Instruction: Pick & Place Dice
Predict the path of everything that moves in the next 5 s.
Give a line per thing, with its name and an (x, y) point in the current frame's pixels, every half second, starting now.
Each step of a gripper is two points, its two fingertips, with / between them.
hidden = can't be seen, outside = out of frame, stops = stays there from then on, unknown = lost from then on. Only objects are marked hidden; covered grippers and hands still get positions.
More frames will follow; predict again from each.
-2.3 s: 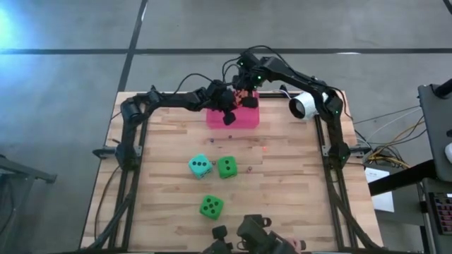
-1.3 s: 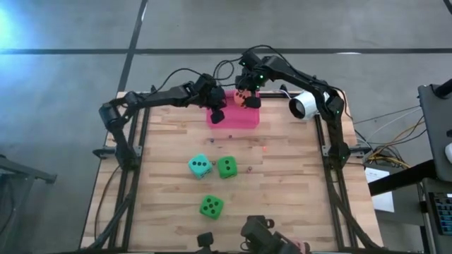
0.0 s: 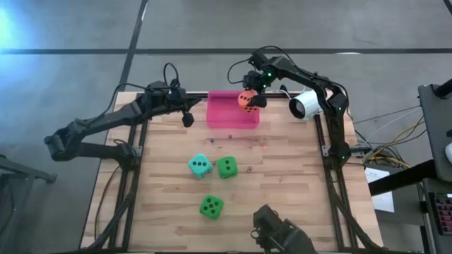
robot's left gripper: (201, 99)/(201, 99) (201, 99)/(201, 100) (201, 100)/(201, 100) (201, 100)/(201, 100) (201, 100)/(201, 100) (201, 100)/(201, 100) (201, 100)/(201, 100) (201, 100)/(201, 100) (210, 96)/(210, 96) (234, 88)/(234, 88) (241, 90)/(241, 90)
robot's right gripper: (246, 106)/(244, 94) (243, 104)/(242, 91) (243, 105)/(243, 92) (247, 105)/(247, 92) (246, 104)/(246, 91) (244, 106)/(244, 92) (242, 105)/(241, 92) (243, 101)/(243, 87) (243, 99)/(242, 85) (241, 100)/(239, 85) (240, 101)/(237, 86)

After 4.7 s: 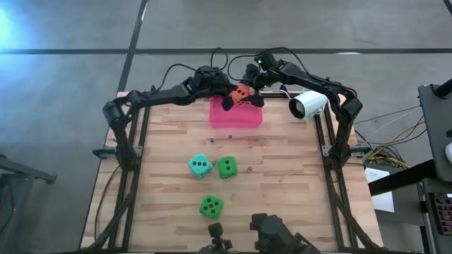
orange die: (242, 95) (241, 95) (240, 97) (243, 95) (246, 93) (244, 99) (244, 110) stops
robot's left gripper: (238, 87)/(238, 87) (241, 91)/(241, 92) (239, 95)/(239, 95) (235, 102)/(235, 102) (238, 93)/(238, 93) (243, 92)/(243, 92) (243, 97)/(243, 97) (239, 97)/(239, 97) (224, 101)/(224, 101) (205, 102)/(206, 102) (202, 103)/(202, 103)
robot's right gripper: (240, 100)/(239, 85) (239, 101)/(237, 86) (239, 101)/(237, 86) (239, 97)/(237, 82) (240, 100)/(238, 85) (237, 105)/(234, 90) (236, 107)/(232, 92) (241, 106)/(238, 90) (249, 113)/(246, 99) (245, 131)/(240, 118) (245, 138)/(241, 125)

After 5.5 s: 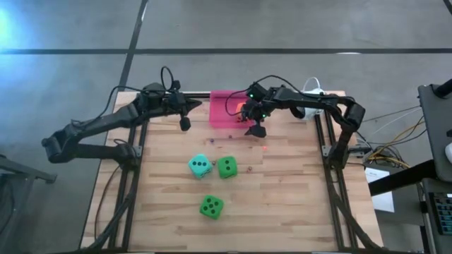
orange die: (244, 113) (245, 113) (247, 109) (248, 104) stops
robot's left gripper: (202, 103)/(202, 103) (202, 103)/(202, 103) (202, 103)/(202, 103) (202, 103)/(202, 103) (202, 103)/(202, 103) (201, 104)/(201, 105) (201, 108)/(201, 108) (201, 126)/(201, 126) (196, 138)/(196, 138) (196, 149)/(196, 150) (196, 150)/(196, 150)
robot's right gripper: (244, 135)/(242, 122) (242, 133)/(241, 120) (244, 127)/(244, 114) (246, 116)/(248, 103) (245, 116)/(247, 102) (244, 125)/(243, 109) (240, 146)/(237, 130) (239, 158)/(234, 141) stops

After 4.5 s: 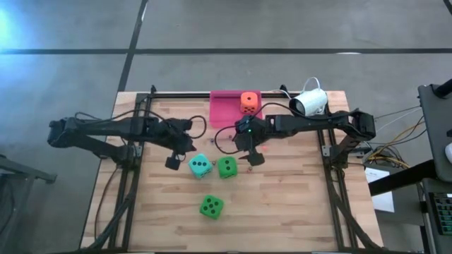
robot's right gripper: (239, 158)/(232, 142) (238, 158)/(233, 142) (233, 158)/(229, 140) (230, 170)/(225, 153) (226, 171)/(222, 154) (226, 173)/(223, 156) stops

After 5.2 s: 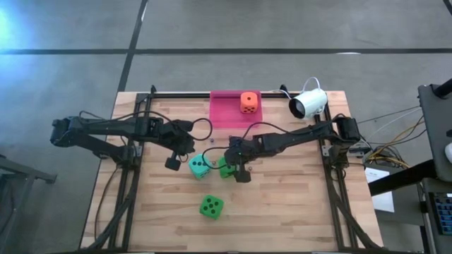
robot's right gripper: (229, 174)/(227, 158) (230, 175)/(229, 158) (230, 173)/(229, 156) (233, 172)/(231, 156) (235, 171)/(231, 155) (230, 167)/(234, 151) (232, 165)/(241, 152) (229, 168)/(239, 156) stops

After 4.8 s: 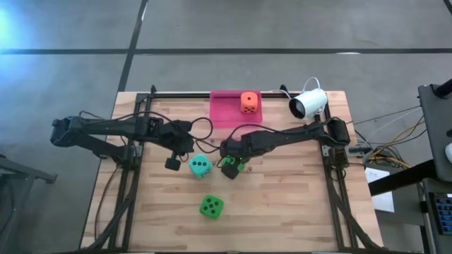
robot's right gripper: (228, 167)/(237, 154) (228, 168)/(237, 155) (228, 168)/(237, 156) (227, 170)/(236, 157) (227, 172)/(235, 159) (227, 174)/(235, 161) (227, 175)/(234, 161) stops

